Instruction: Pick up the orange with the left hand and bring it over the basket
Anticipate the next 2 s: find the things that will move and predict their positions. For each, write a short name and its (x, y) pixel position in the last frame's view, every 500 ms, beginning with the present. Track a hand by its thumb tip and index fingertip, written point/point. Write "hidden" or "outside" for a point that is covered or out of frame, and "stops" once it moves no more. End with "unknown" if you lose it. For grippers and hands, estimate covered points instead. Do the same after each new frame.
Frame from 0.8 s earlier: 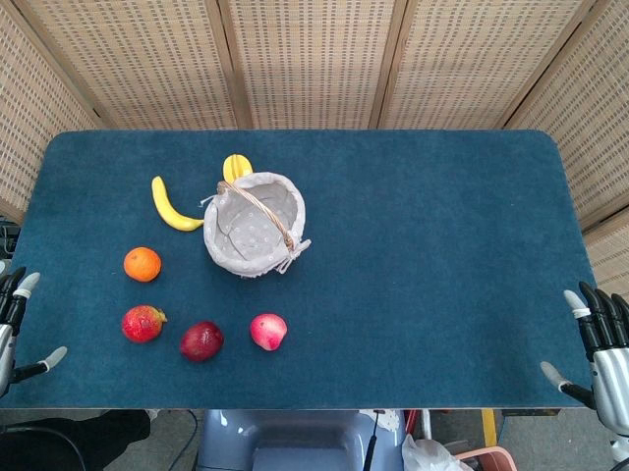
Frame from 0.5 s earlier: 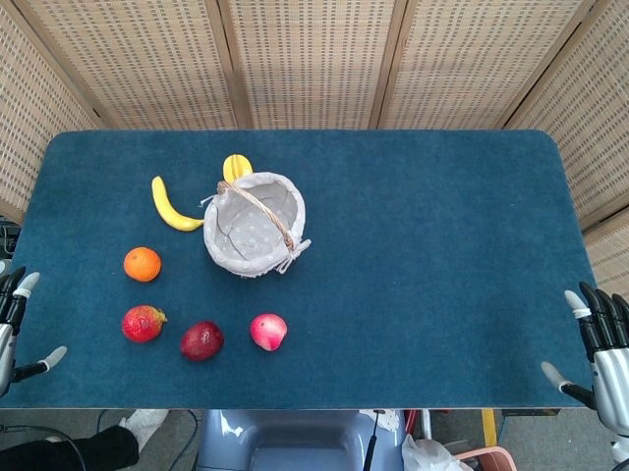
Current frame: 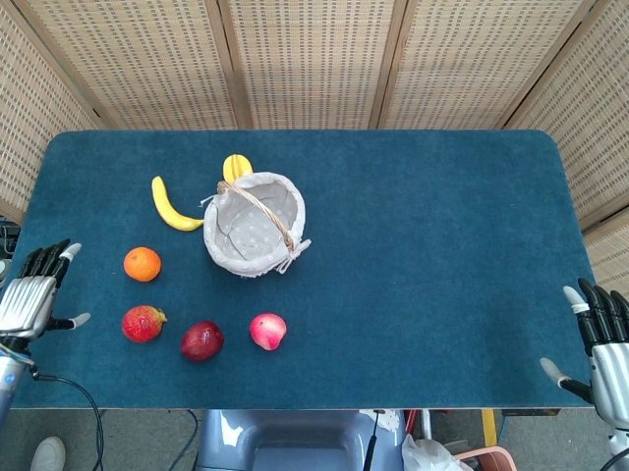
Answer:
orange: (143, 264) (143, 264) (143, 265) (161, 231) (220, 225)
left robot hand: (87, 316)/(78, 246) (131, 287)/(129, 224) (152, 284)/(153, 249) (175, 251)/(173, 210) (228, 251)/(227, 199)
right robot hand: (543, 361)/(566, 289) (542, 357)/(563, 286) (541, 356)/(562, 285) (545, 356)/(569, 285) (549, 354)/(576, 282)

